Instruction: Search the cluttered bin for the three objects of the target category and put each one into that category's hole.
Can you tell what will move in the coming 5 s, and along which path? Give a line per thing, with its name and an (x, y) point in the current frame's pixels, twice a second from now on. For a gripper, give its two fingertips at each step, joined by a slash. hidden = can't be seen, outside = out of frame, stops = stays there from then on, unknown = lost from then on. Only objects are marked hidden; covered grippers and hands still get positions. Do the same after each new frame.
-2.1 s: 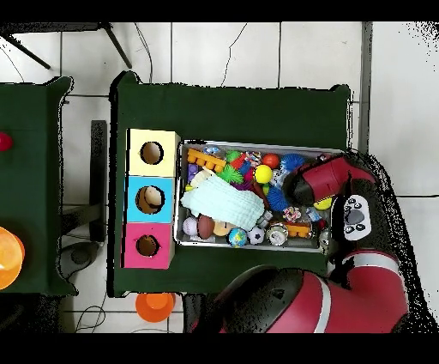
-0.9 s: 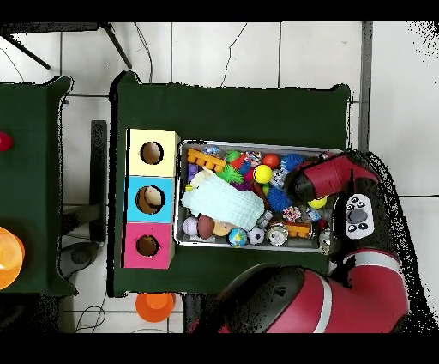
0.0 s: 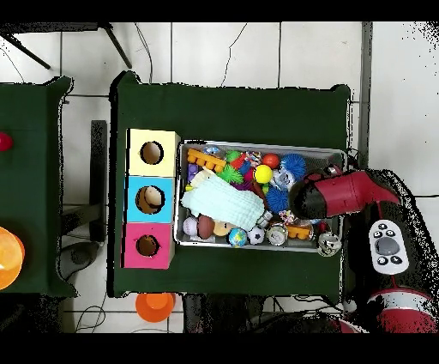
robot gripper: (313, 182)/(323, 188) (316, 185)/(327, 191) (315, 185)/(325, 192) (307, 186)/(318, 192) (284, 191)/(294, 197) (263, 197)/(273, 203) (245, 201)/(256, 207) (220, 198)/(230, 204) (194, 201)/(204, 207) (172, 215)/(183, 222) (155, 233)/(166, 239)

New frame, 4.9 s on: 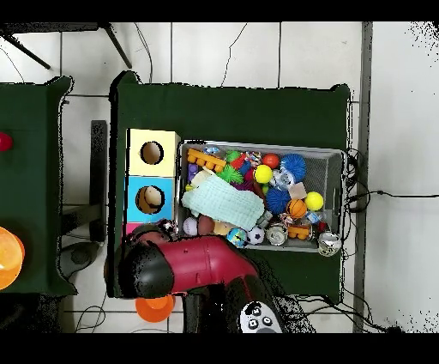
robot gripper: (156, 231)/(167, 237) (151, 240)/(162, 246) (148, 249)/(159, 255) (151, 259)/(162, 265) (151, 262)/(162, 268) (151, 261)/(161, 267) (151, 260)/(161, 266) (150, 257)/(160, 263) (146, 253)/(156, 259) (144, 251)/(154, 257) (144, 250)/(154, 256)

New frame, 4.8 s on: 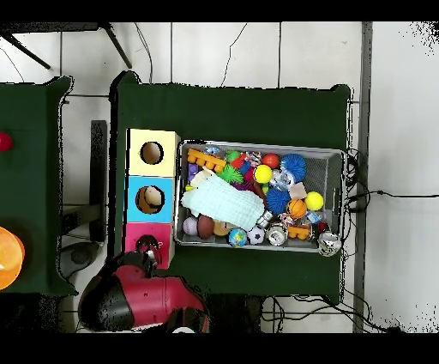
tiger-striped plush toy: (147, 253) (148, 253) (148, 253) (149, 253) (152, 250) (152, 242) (150, 242) (147, 244) stops
robot gripper: (143, 250)/(154, 256) (144, 249)/(154, 256) (144, 249)/(154, 255) (145, 248)/(156, 255) (148, 245)/(158, 252) (148, 235)/(159, 243) (146, 236)/(157, 244) (144, 239)/(154, 247) stops

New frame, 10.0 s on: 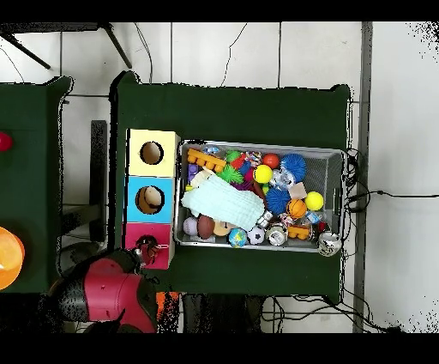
robot gripper: (144, 247)/(152, 256) (143, 248)/(151, 257) (143, 249)/(151, 258) (143, 249)/(151, 258) (141, 249)/(150, 258) (135, 248)/(152, 255) (135, 250)/(151, 255) (136, 251)/(153, 257) (142, 254)/(158, 256) stops

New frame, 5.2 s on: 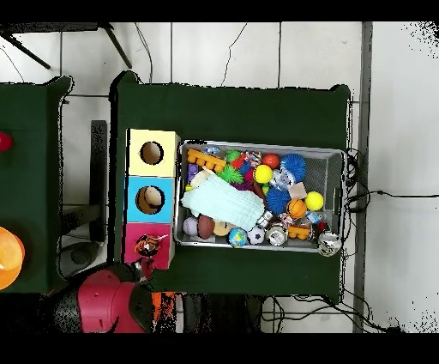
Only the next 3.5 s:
robot gripper: (143, 260)/(150, 262) (136, 258)/(143, 261) (136, 253)/(142, 256) (135, 253)/(141, 256) (132, 257)/(139, 260) (132, 261)/(138, 266) (132, 263)/(138, 268) (132, 256)/(139, 260)

